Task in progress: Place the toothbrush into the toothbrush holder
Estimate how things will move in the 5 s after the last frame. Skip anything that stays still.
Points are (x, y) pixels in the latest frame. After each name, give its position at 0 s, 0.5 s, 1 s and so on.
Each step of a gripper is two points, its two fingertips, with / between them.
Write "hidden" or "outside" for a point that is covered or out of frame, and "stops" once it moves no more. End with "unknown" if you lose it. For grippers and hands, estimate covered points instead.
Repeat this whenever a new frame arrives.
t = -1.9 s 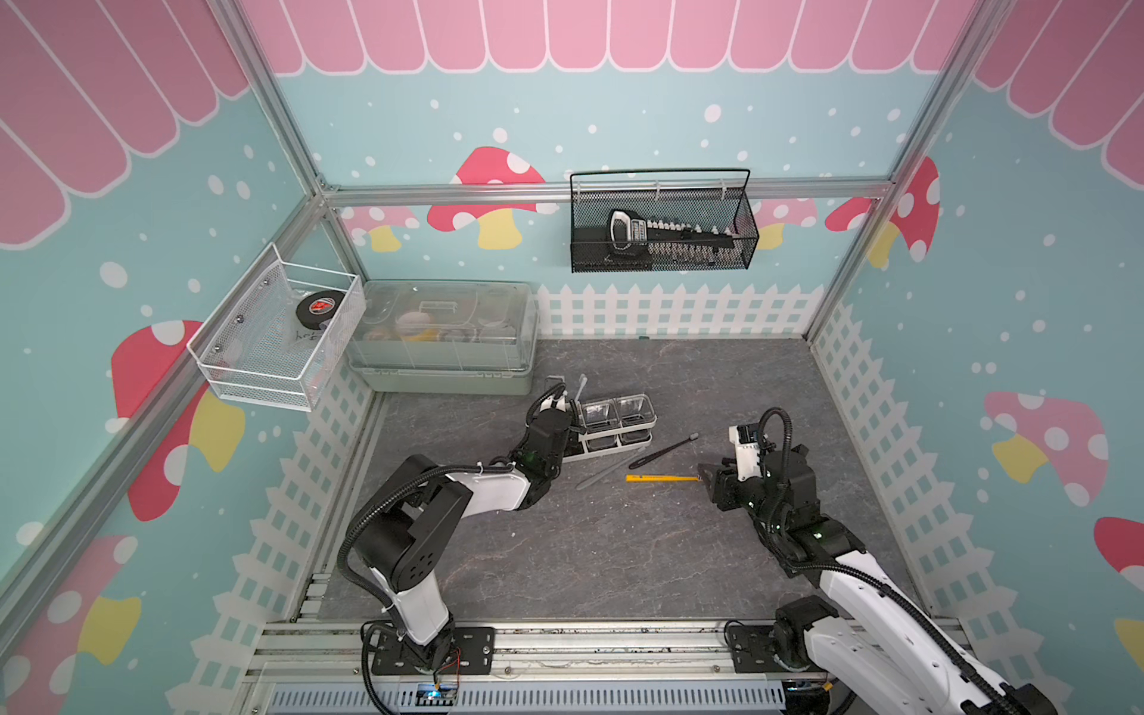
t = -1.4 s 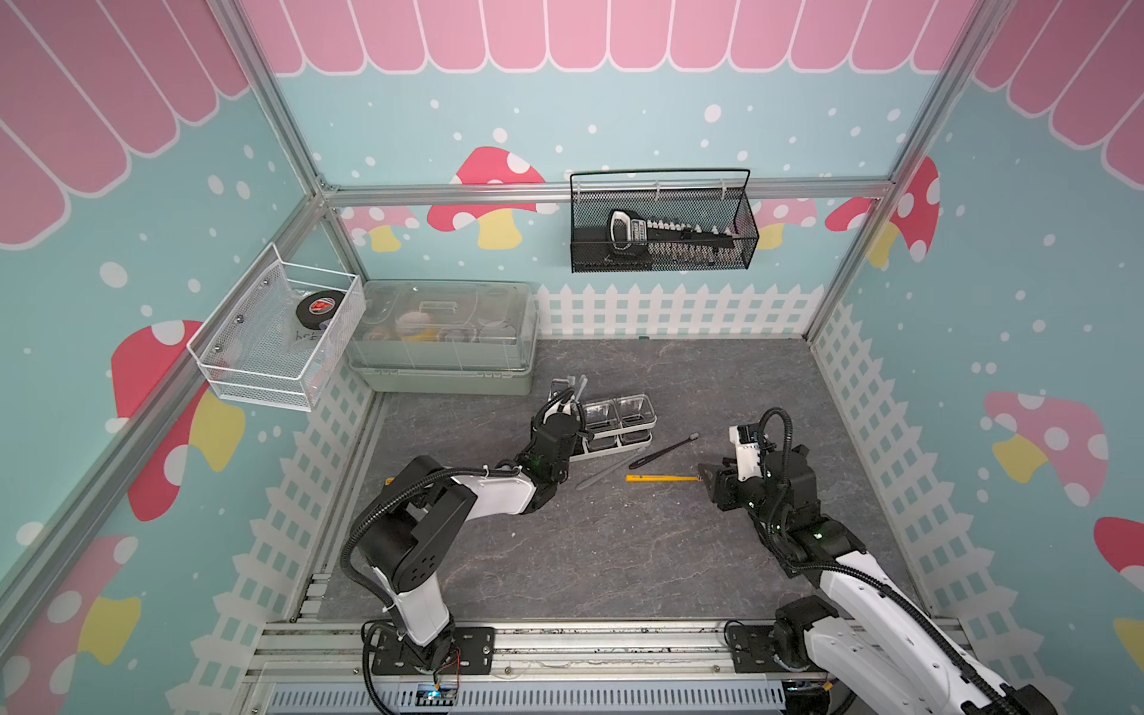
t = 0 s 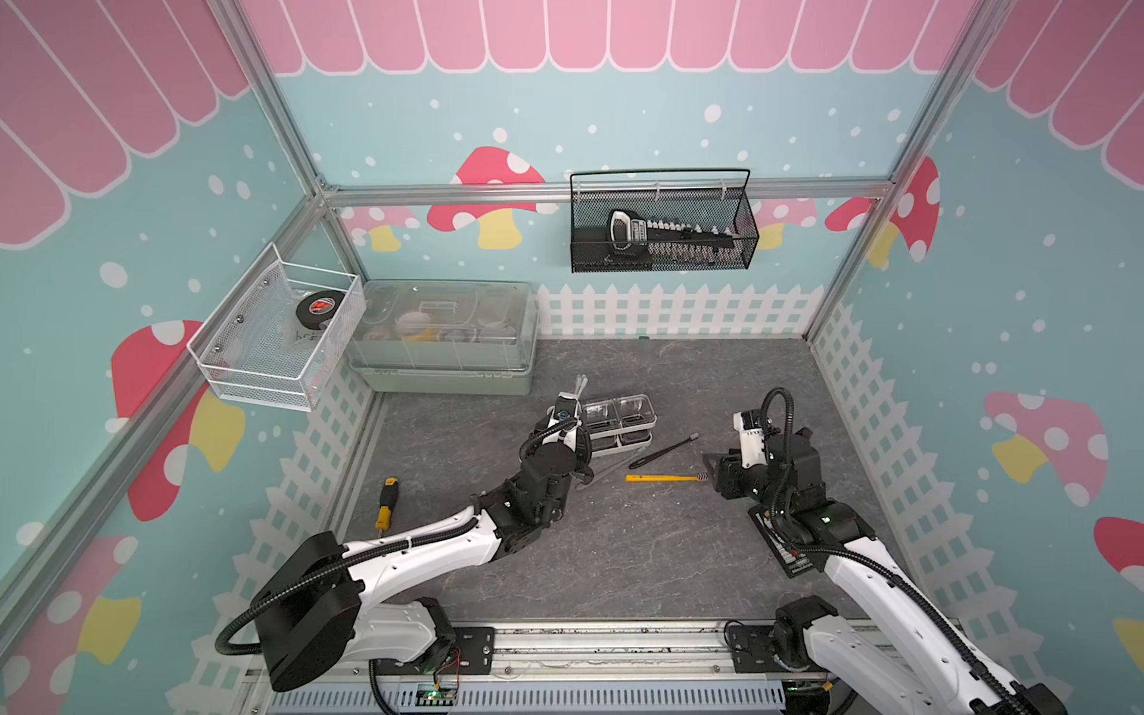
yellow toothbrush: (663, 479) (663, 479) (663, 479) (663, 479) (663, 474) (663, 473) (665, 475) (669, 477) (675, 483) (684, 487) (685, 489)
robot's left gripper: (556, 411)/(580, 416) (564, 430)/(588, 439) (568, 438)/(591, 447) (567, 440)/(589, 449) (567, 440)/(589, 449) (566, 440)/(589, 449) (566, 441)/(589, 450) (566, 441)/(589, 450) (593, 447)/(614, 459) (646, 462)/(664, 477) (672, 470)/(690, 484)
robot's right gripper: (704, 457)/(728, 454) (703, 469)/(727, 468) (693, 475)/(716, 477) (684, 478)/(705, 482) (681, 476)/(701, 481) (680, 459)/(700, 465) (687, 456)/(700, 460) (691, 456)/(698, 458) (696, 456)/(703, 458) (698, 456)/(705, 458) (729, 455)/(740, 459)

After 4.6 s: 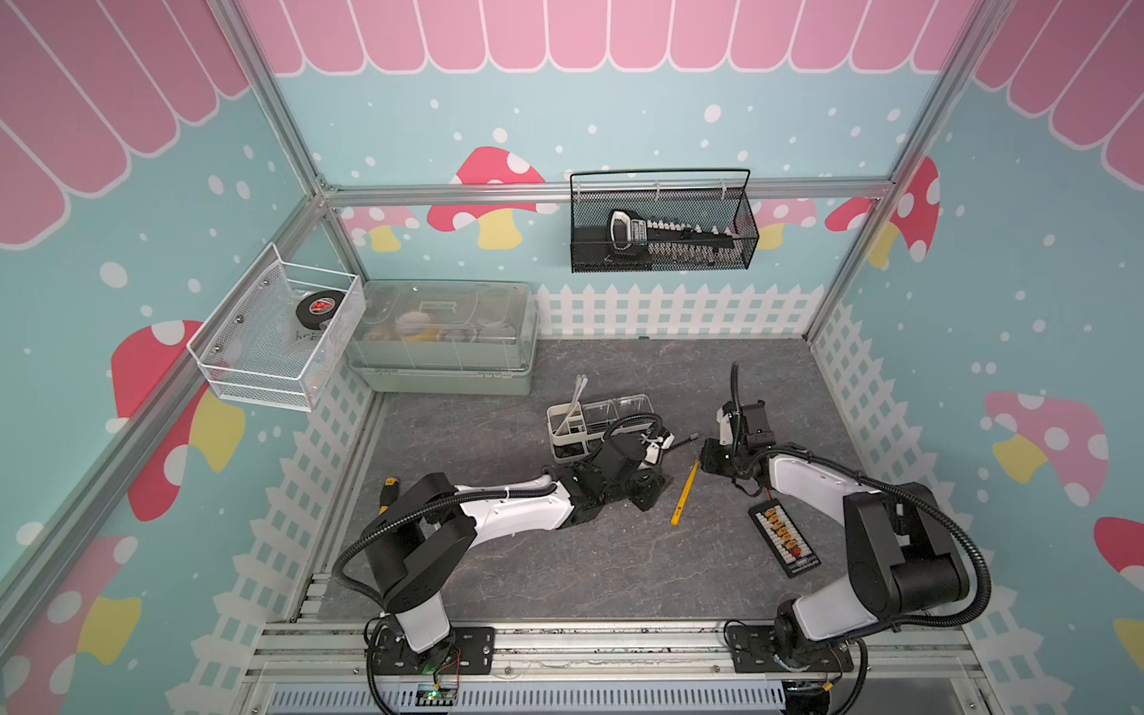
yellow toothbrush: (686, 488) (685, 490) (685, 490) (684, 489) (681, 486) (678, 482) (681, 475) (696, 470) (708, 470) stops
robot's left gripper: (654, 465)/(672, 480) (671, 473)/(689, 486) (674, 487)/(694, 499) (673, 491)/(691, 502) (677, 494)/(680, 497) (674, 492)/(677, 494) (675, 481)/(677, 482) (685, 473)/(687, 475) (697, 484)/(699, 486) stops
robot's right gripper: (701, 457)/(709, 459) (738, 456)/(749, 460) (750, 458)/(762, 463) (757, 456)/(770, 462) (756, 462)/(769, 468) (736, 466)/(758, 473) (722, 462)/(743, 467) (713, 458)/(732, 459) (716, 455)/(734, 455) (723, 454)/(734, 455) (728, 448)/(731, 449)

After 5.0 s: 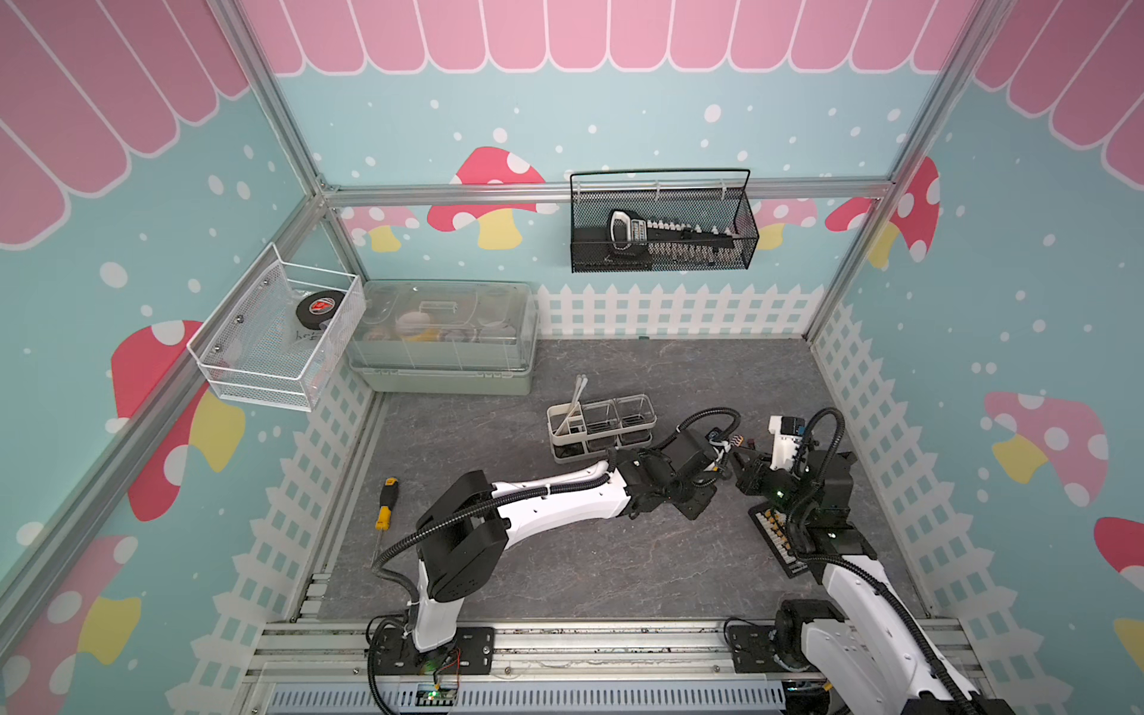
yellow toothbrush: (711, 470) (713, 470) (720, 481) (719, 467) (702, 443) (657, 412) (613, 386) (592, 375) (581, 374) stops
robot's left gripper: (703, 486)/(705, 488) (702, 484)/(704, 486) (701, 479)/(702, 480) (671, 463)/(672, 463) (590, 429)/(593, 430) (530, 436)/(541, 437) (501, 443)/(513, 443) stops
robot's right gripper: (728, 448)/(731, 449) (728, 445)/(729, 446) (734, 452)/(735, 452) (736, 439)/(737, 440) (719, 417)/(720, 417) (661, 383)/(661, 382) (610, 354)/(611, 354) (590, 346)/(591, 346) (580, 346)/(581, 345) stops

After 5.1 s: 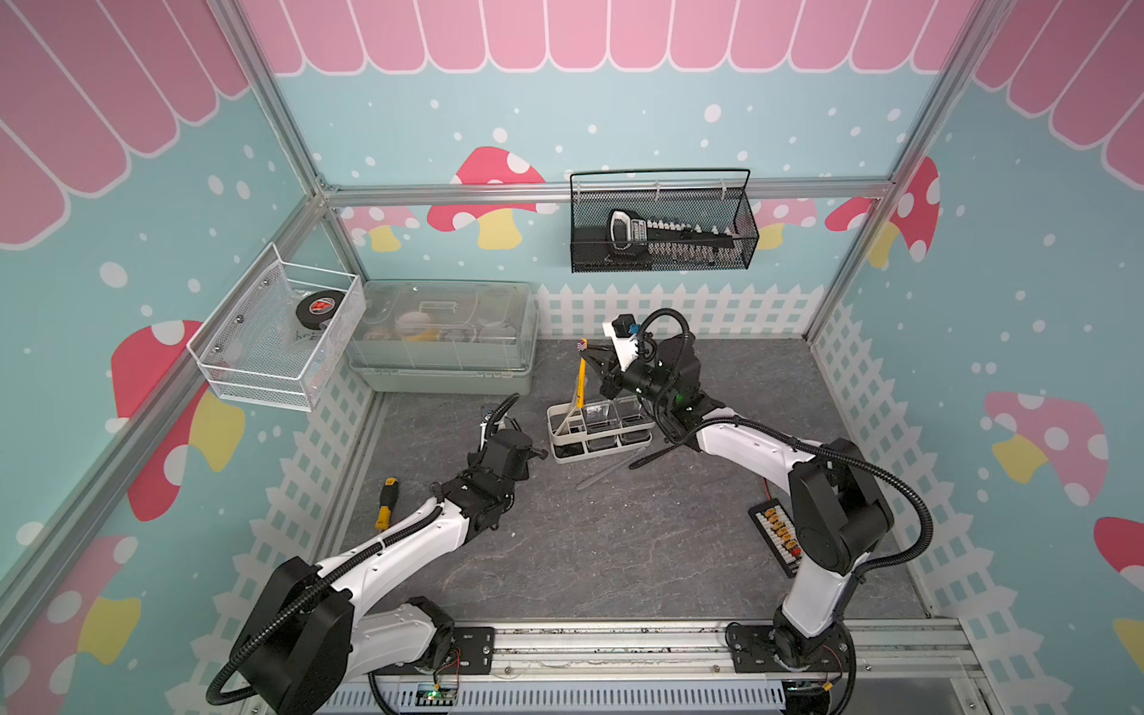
yellow toothbrush: (581, 379) (581, 381) (579, 384) (577, 389) (577, 394) (577, 402) stops
robot's right gripper: (581, 351)/(582, 350) (581, 352)/(582, 351) (578, 357)/(579, 357) (577, 362)/(578, 361) (577, 366)/(578, 365) (578, 380)/(579, 379) (575, 389)/(576, 388) stops

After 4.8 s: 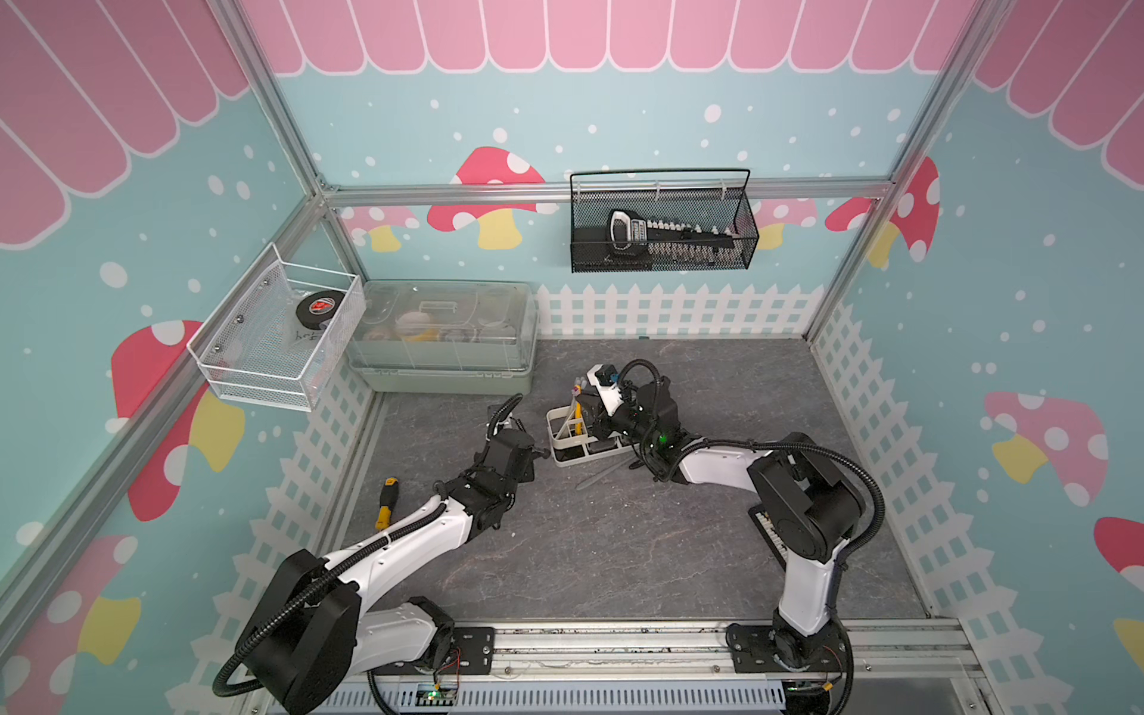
robot's left gripper: (505, 446)/(516, 445) (506, 447)/(517, 446) (506, 447)/(517, 446) (506, 447)/(517, 446) (506, 447)/(517, 446) (506, 447)/(517, 446) (506, 448)/(517, 447) (507, 448)/(519, 447) (534, 454)/(545, 454) (599, 448)/(611, 452) (632, 439)/(644, 444)
robot's right gripper: (577, 396)/(578, 395) (575, 395)/(576, 394) (575, 397)/(576, 396) (574, 396)/(575, 395) (576, 397)/(577, 396) (577, 397)/(578, 396) (578, 409)/(583, 405) (590, 403)/(596, 398) (654, 404)/(659, 402) (693, 434)/(701, 432) (725, 447)/(737, 448)

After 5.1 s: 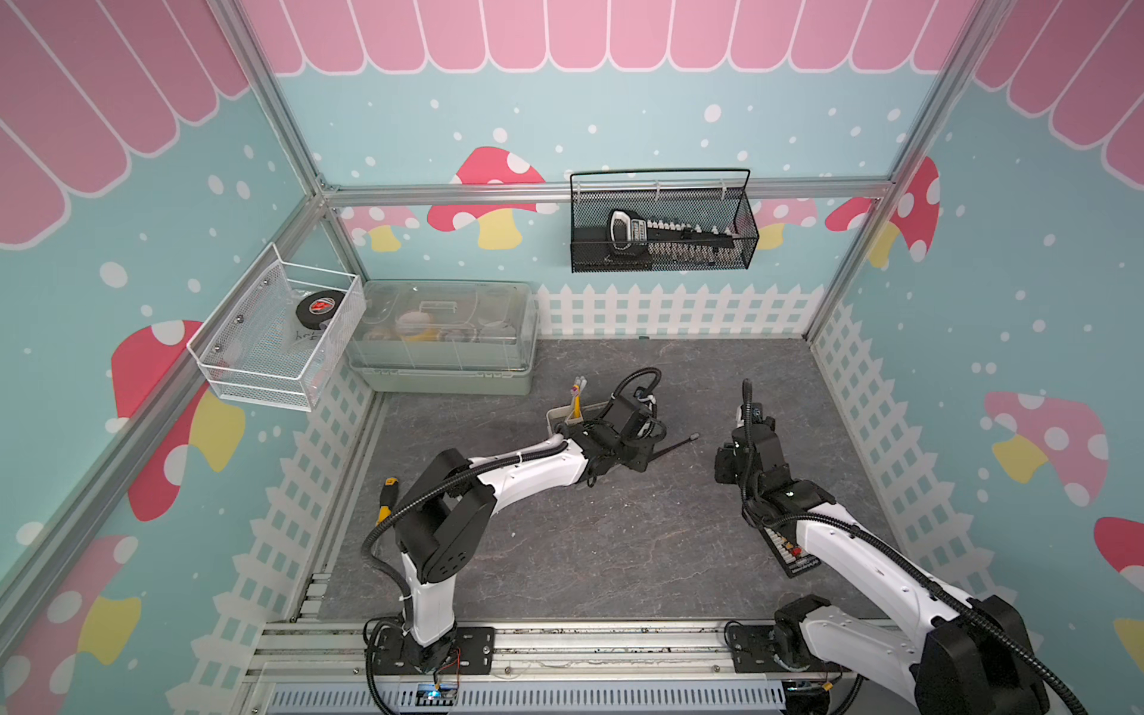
black toothbrush: (663, 452) (663, 452) hidden hidden hidden (662, 453) (660, 455) (656, 458) (652, 467) (651, 477) (651, 477)
robot's left gripper: (637, 441)/(649, 446) (656, 453)/(668, 460) (654, 451)/(665, 458) (654, 449)/(664, 457) (652, 448)/(658, 452) (655, 450)/(657, 452) (654, 455)/(656, 456) (649, 460)/(650, 461) (644, 459)/(645, 459) (638, 455)/(638, 455) (637, 462)/(641, 464)
robot's right gripper: (726, 448)/(739, 449) (742, 453)/(756, 456) (739, 457)/(754, 460) (740, 456)/(755, 458) (738, 458)/(754, 460) (735, 461)/(751, 463) (727, 472)/(742, 474) (718, 474)/(733, 476) (713, 473)/(728, 475) stops

